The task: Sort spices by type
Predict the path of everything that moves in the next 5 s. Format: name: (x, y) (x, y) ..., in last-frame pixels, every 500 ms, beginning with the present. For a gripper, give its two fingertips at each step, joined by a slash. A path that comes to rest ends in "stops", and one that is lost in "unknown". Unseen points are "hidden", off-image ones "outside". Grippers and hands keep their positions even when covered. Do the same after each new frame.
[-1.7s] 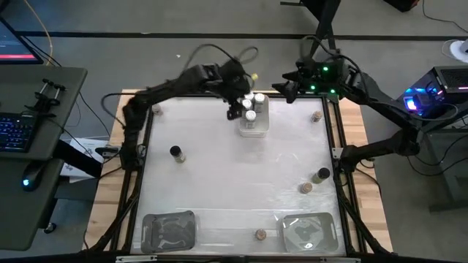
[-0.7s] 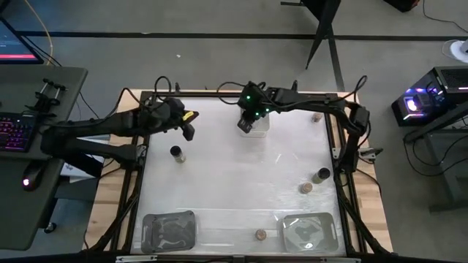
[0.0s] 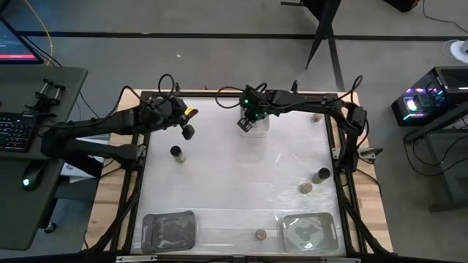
robot's right gripper: (248, 116)/(248, 116) (250, 112)/(250, 112) (251, 127)/(251, 127) (259, 118)/(259, 118) (260, 113)/(260, 113) (261, 121)/(261, 121) (258, 126)/(258, 126) (260, 119)/(260, 119) (258, 120)/(258, 120) (256, 113)/(256, 113) (260, 116)/(260, 116)

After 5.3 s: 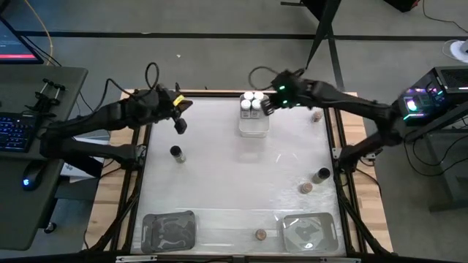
black-capped spice grinder: (178, 154) (178, 154) (178, 154) (178, 154) (178, 154) (186, 152) (180, 176) (165, 208) hidden hidden hidden
robot's left gripper: (193, 102)/(193, 102) (188, 142)/(188, 144) (169, 140)/(173, 152) (175, 143)/(177, 156) (177, 147)/(179, 160) (181, 150)/(181, 158) (185, 160)/(182, 169) (163, 211)/(162, 220) (159, 212)/(158, 221) (163, 208)/(163, 217) (160, 207)/(160, 220)
robot's right gripper: (269, 101)/(269, 101) (277, 99)/(278, 98) (272, 105)/(280, 99) (267, 110)/(276, 103) (266, 112)/(275, 104) (266, 112)/(275, 105) (263, 116)/(273, 110) (260, 124)/(269, 116) stops

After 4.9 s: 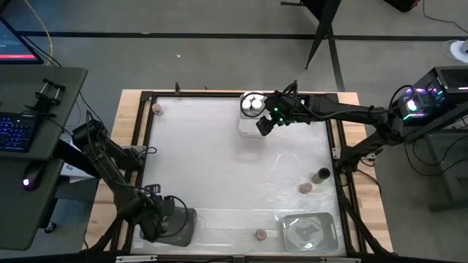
black-capped spice grinder: (321, 175) (321, 175) (321, 175) (321, 175) hidden hidden hidden hidden (270, 163) (241, 162) (234, 161)
robot's left gripper: (160, 209)/(161, 218) (156, 207)/(155, 226) (178, 167)/(182, 185) (211, 160)/(212, 176) (212, 158)/(213, 174) (212, 155)/(214, 171) (212, 154)/(214, 170) (212, 154)/(214, 170) (212, 154)/(214, 170) (212, 154)/(214, 170) (216, 151)/(216, 168)
robot's right gripper: (260, 122)/(269, 115) (260, 122)/(269, 115) (279, 142)/(289, 133) (307, 167)/(320, 164) (323, 172)/(337, 171) (331, 173)/(332, 172) (326, 172)/(326, 172) (310, 168)/(310, 168) (277, 164)/(277, 164) (245, 165)/(245, 165) (253, 157)/(253, 157)

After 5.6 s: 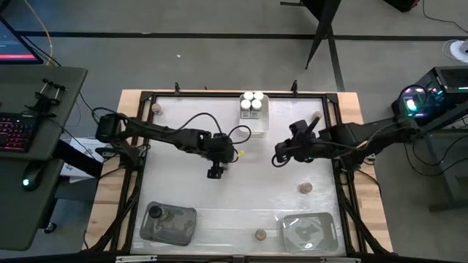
black-capped spice grinder: (225, 160) (204, 176) (168, 203) hidden hidden (170, 212) stops
robot's left gripper: (228, 153)/(226, 168) (227, 156)/(226, 164) (181, 181)/(178, 190) (173, 211)/(168, 219) (174, 210)/(168, 220) (173, 204)/(163, 218) (172, 139)/(176, 152) (162, 101)/(172, 107) (158, 100)/(166, 101) (162, 102)/(162, 102) (155, 102)/(155, 102)
robot's right gripper: (278, 145)/(278, 145) (274, 150)/(274, 150) (275, 147)/(275, 147) (275, 144)/(275, 144) (275, 145)/(275, 145) (275, 146)/(275, 146) (267, 150)/(267, 150) (268, 144)/(268, 144) (272, 130)/(272, 130) (278, 116)/(278, 116) (278, 113)/(278, 113)

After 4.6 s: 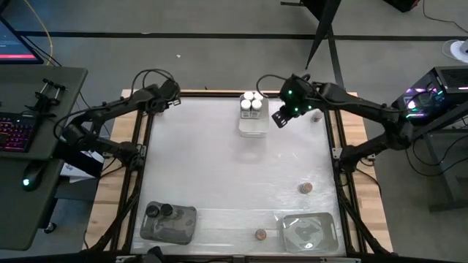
small pink salt jar: (157, 110) hidden hidden hidden (228, 157) (246, 163) (268, 170) (287, 176) (297, 180) (297, 180) (282, 168)
robot's left gripper: (161, 104)/(161, 104) (154, 103)/(154, 103) (155, 103)/(155, 103) (182, 118)/(182, 118) (223, 146)/(223, 146) (256, 148)/(256, 148) (220, 141)/(220, 141) (215, 154)/(215, 154) (216, 151)/(216, 151) (223, 152)/(223, 152) (234, 140)/(234, 144)
robot's right gripper: (278, 115)/(278, 115) (278, 113)/(278, 113) (278, 114)/(278, 114) (278, 114)/(278, 114) (278, 114)/(278, 114) (275, 114)/(275, 114) (275, 140)/(275, 140) (297, 176)/(300, 174) (293, 176)/(304, 174) (290, 178)/(301, 175) (277, 167)/(284, 165)

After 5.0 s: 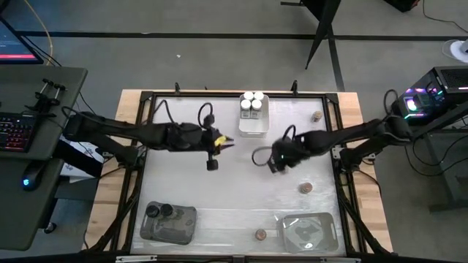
small pink salt jar: (282, 168) (246, 115) (240, 92) (240, 87) (237, 87) (236, 85) (237, 89) (259, 120) (312, 140) hidden hidden
robot's left gripper: (234, 140)/(234, 144) (224, 99)/(225, 114) (232, 83)/(238, 98) (231, 83)/(243, 102) (232, 78)/(246, 95) (236, 77)/(245, 89) (239, 82)/(240, 83) (242, 89)/(242, 89) (228, 122)/(228, 122) (226, 131)/(226, 131) (226, 132)/(226, 133)
robot's right gripper: (277, 167)/(284, 165) (241, 110)/(245, 109) (241, 81)/(241, 83) (238, 82)/(239, 82) (235, 85)/(236, 84) (236, 83)/(236, 82) (236, 84)/(236, 82) (235, 86)/(236, 85) (260, 117)/(267, 114) (289, 141)/(290, 141) (299, 132)/(307, 129)

